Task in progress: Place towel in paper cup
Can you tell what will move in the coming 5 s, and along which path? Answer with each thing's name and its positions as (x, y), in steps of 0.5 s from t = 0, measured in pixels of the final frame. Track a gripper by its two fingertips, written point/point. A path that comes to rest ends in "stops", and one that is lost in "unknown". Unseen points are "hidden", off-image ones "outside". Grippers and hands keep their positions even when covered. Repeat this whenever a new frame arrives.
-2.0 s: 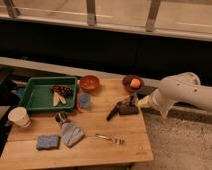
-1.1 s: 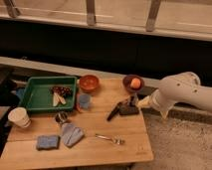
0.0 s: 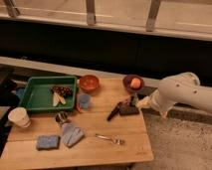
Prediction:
robot's right gripper: (141, 105)/(165, 114) (122, 105)/(147, 110) (95, 107)/(121, 106) (94, 108)/(120, 106) (83, 107)/(108, 102) (64, 110)/(88, 103) (62, 114)/(86, 106) (61, 118)/(84, 109) (61, 125)/(83, 117) (61, 131)/(82, 125) (68, 131)/(75, 129)

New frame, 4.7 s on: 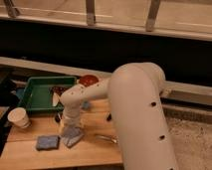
blue-gray towel: (72, 135) (70, 135) (69, 129) (68, 114) (63, 105) (57, 103) (49, 101) (34, 101) (21, 107) (20, 112) (17, 114)
robot's right gripper: (63, 132)/(80, 127) (70, 130)/(73, 129) (71, 121)/(72, 121) (75, 104)/(76, 103) (60, 94)/(62, 93) (57, 93)/(58, 93) (53, 91)/(54, 91) (34, 90)/(35, 89) (21, 99)/(23, 98) (18, 104)/(25, 100) (8, 111)/(28, 98)

